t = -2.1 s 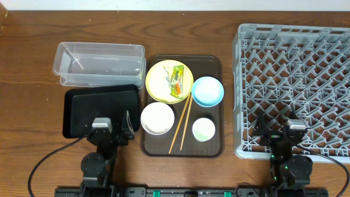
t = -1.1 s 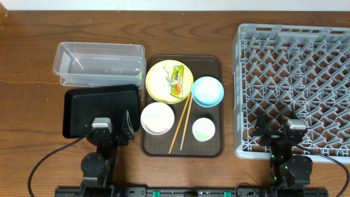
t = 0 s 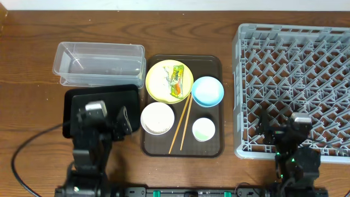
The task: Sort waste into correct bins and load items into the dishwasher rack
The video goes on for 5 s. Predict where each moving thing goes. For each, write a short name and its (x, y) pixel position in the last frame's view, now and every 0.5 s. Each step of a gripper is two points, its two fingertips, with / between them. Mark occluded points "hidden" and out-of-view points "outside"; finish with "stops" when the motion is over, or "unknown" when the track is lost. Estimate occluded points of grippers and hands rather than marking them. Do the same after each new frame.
crumpled white tissue: (166, 78) (166, 78) (166, 78) (166, 78) hidden hidden hidden hidden hidden (128, 67) (128, 67)
robot's left gripper: (97, 111)/(124, 108) (109, 111)/(135, 108) (113, 95)/(138, 92) (139, 67)/(162, 71) (156, 78)/(173, 82) (162, 83)/(165, 84) (159, 76)/(160, 76) (121, 65)/(132, 66) (140, 67)/(159, 71) (162, 83)/(179, 88) (173, 92)/(174, 92)
robot's right gripper: (263, 108)/(293, 110) (261, 103)/(292, 106) (260, 99)/(290, 101) stops

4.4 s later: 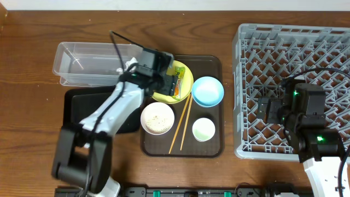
yellow-green snack wrapper: (177, 83) (175, 82) (178, 68) (112, 50) (112, 61) hidden (115, 65) stops
white bowl: (157, 118) (157, 118) (157, 118) (157, 118) (157, 118) (157, 118) (157, 118) (157, 118) (149, 113) (141, 108) (129, 104)
rice: (157, 122) (157, 122) (157, 122) (157, 122) (157, 122) (157, 122) (157, 122) (157, 122) (149, 117) (141, 112) (126, 110)
robot's left gripper: (160, 79)/(177, 85) (171, 91)/(176, 93) (170, 83)/(171, 83) (117, 63)/(118, 63) (108, 66)/(114, 55) (125, 70)/(133, 62) (156, 99)/(169, 98) (169, 115)/(181, 118) (172, 122)/(173, 122) (170, 112)/(170, 112) (138, 96)/(139, 96)

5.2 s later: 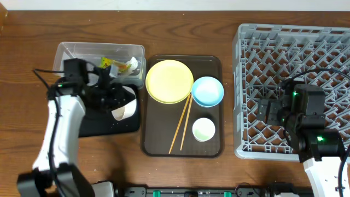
white bowl: (122, 103) (124, 100) (118, 97) (114, 99) (113, 99) (113, 99) (131, 103) (155, 109) (162, 119) stops
robot's left gripper: (134, 97)/(134, 97) (124, 91)/(124, 90) (115, 87)/(115, 86) (109, 87)/(108, 87) (108, 87)/(108, 86) (108, 87)/(108, 86) (116, 89)/(115, 88) (168, 111)/(168, 111) (171, 120)/(177, 123) (177, 115)/(189, 120) (191, 123)/(202, 130)

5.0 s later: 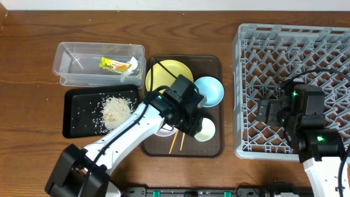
white cup: (203, 130) (203, 131) (199, 115) (194, 83) (205, 90) (209, 93) (208, 93) (206, 92) (206, 92) (208, 92) (236, 91)
robot's left gripper: (190, 123)/(202, 130) (193, 127)/(199, 130) (190, 117)/(191, 117) (185, 82)/(185, 82) (198, 93)/(199, 93) (202, 98)/(202, 98) (199, 96)/(199, 96) (198, 95)/(198, 95) (198, 96)/(198, 95) (194, 97)/(198, 94) (158, 103)/(170, 98)
robot's right gripper: (259, 102)/(290, 105) (259, 103)/(290, 105) (259, 102)/(290, 105) (236, 104)/(260, 99) (209, 109)/(220, 92) (204, 106)/(208, 87) (205, 105)/(210, 86) (207, 104)/(210, 86) (207, 103)/(210, 89) (208, 102)/(212, 90) (239, 95)/(251, 92)

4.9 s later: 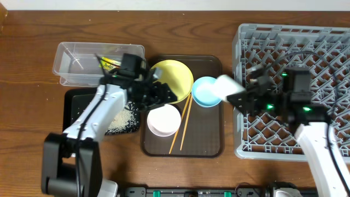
white cup: (229, 89) (277, 106) (315, 119) (312, 120) (308, 119) (304, 115) (300, 117) (300, 120) stops
robot's left gripper: (164, 103)/(175, 99) (130, 95)/(145, 92) (127, 97)/(143, 94) stops
robot's right gripper: (231, 97)/(241, 92) (303, 97)/(321, 103) (307, 119)/(324, 128) (306, 120)/(318, 127) (301, 119)/(314, 127) (296, 118)/(308, 126) (294, 110)/(315, 124) (287, 101)/(300, 109) (253, 96)/(255, 95) (245, 96)/(245, 96) (241, 103)/(241, 103)

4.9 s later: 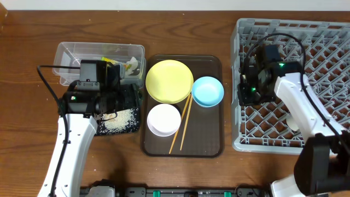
blue bowl: (207, 91) (207, 91) (207, 91) (207, 91) (207, 91) (207, 91) (207, 92) (204, 92) (220, 59) (257, 26) (266, 31)
robot's right gripper: (241, 102)/(241, 102) (242, 106)/(242, 106) (239, 102)/(239, 102) (237, 108)/(238, 107) (235, 82)/(242, 81) (206, 66)/(218, 61) (209, 84)/(219, 79) (216, 87)/(216, 87) (236, 51)/(236, 51) (283, 21)/(283, 21) (282, 36)/(282, 36)

